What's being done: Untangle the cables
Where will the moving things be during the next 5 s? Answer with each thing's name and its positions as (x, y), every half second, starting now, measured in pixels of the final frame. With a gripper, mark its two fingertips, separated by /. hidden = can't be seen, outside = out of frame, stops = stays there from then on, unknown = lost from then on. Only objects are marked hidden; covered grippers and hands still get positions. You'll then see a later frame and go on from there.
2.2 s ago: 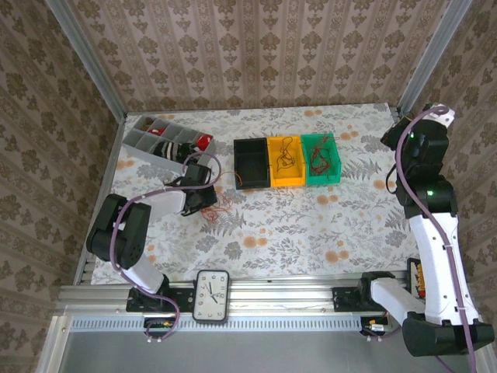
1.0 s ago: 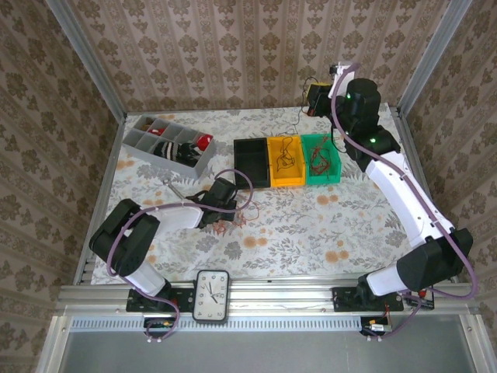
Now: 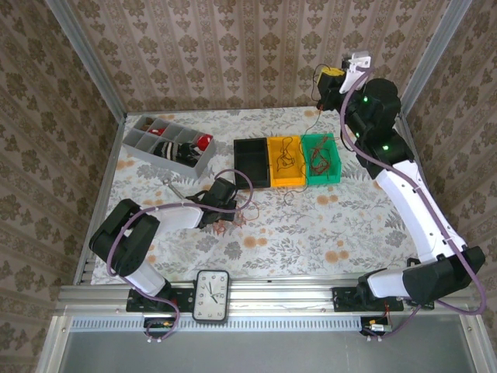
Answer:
thin black cable: (306, 134) (301, 130) (294, 157) (287, 161) stops
thin orange cable: (229, 222) (229, 222) (229, 222) (229, 222) (229, 222) (229, 222) (238, 224) (241, 225) stops
thin orange cable: (242, 215) (242, 215) (242, 215) (242, 215) (242, 215) (243, 215) (253, 219) (256, 220) (256, 220) (264, 214) (274, 206)
robot's left gripper: (226, 207)/(226, 207) (226, 207)/(226, 207) (226, 206)/(226, 206) (227, 206)/(227, 206) (227, 205)/(227, 205) (229, 205)/(229, 205) (242, 208)/(251, 213) (223, 203)/(233, 206) (233, 212)/(242, 214) (236, 211)/(242, 213) (235, 215)/(238, 216)
robot's right gripper: (324, 70)/(324, 70) (323, 68)/(323, 68) (306, 109)/(306, 109) (287, 141)/(287, 141) (283, 147)/(284, 147) (283, 148)/(292, 149) (278, 165)/(290, 164) (256, 208)/(265, 202) (255, 206)/(264, 201) (261, 204)/(261, 204) (312, 185)/(312, 185)

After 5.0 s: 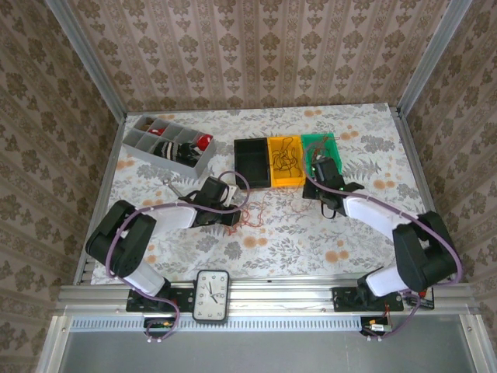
thin orange cable: (241, 221) (241, 214) (242, 213) (235, 207) (227, 205) (228, 202) (236, 186) (244, 169) (249, 161) stops
thin orange cable: (274, 206) (284, 201) (320, 206) (337, 198) (346, 199) (353, 198) (350, 200) (347, 201) (346, 202) (344, 203) (342, 204)
robot's left gripper: (235, 215)/(238, 216) (233, 211)/(234, 211) (213, 205)/(219, 205) (195, 207)/(195, 207) (149, 198)/(149, 198) (104, 205)/(104, 205) (155, 171)/(155, 171) (220, 141)/(220, 141) (246, 145)/(248, 145) (227, 145)/(245, 143) (215, 158)/(232, 154)
robot's right gripper: (311, 185)/(311, 185) (367, 187)/(367, 187) (399, 196)/(399, 196) (407, 198)/(407, 198) (411, 203)/(411, 203) (415, 205)/(415, 205) (397, 198)/(397, 198) (372, 193)/(372, 193) (371, 191)/(371, 191) (360, 194)/(366, 200) (349, 197)/(361, 207)

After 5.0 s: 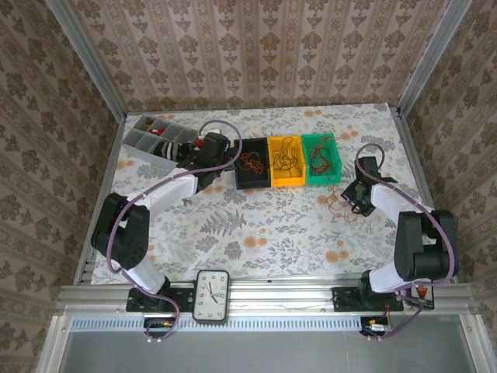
thin orange cable: (342, 204) (342, 203) (335, 191) (269, 153) (257, 158) stops
robot's left gripper: (215, 158)/(232, 154) (214, 157)/(231, 154) (209, 168)/(225, 163) (203, 178)/(219, 172) (198, 180)/(213, 173) (198, 180)/(213, 173) (198, 179)/(214, 173) (133, 189)/(161, 176) (139, 191)/(166, 185) (144, 178)/(171, 175) (145, 180)/(172, 177)
robot's right gripper: (349, 197)/(361, 207) (355, 210)/(356, 211) (359, 180)/(359, 180) (288, 143)/(289, 143) (261, 146)/(267, 146) (262, 153)/(274, 152) (269, 140)/(280, 141) (337, 161)/(366, 167) (340, 172)/(367, 175) (336, 171)/(363, 173) (335, 171)/(362, 172)

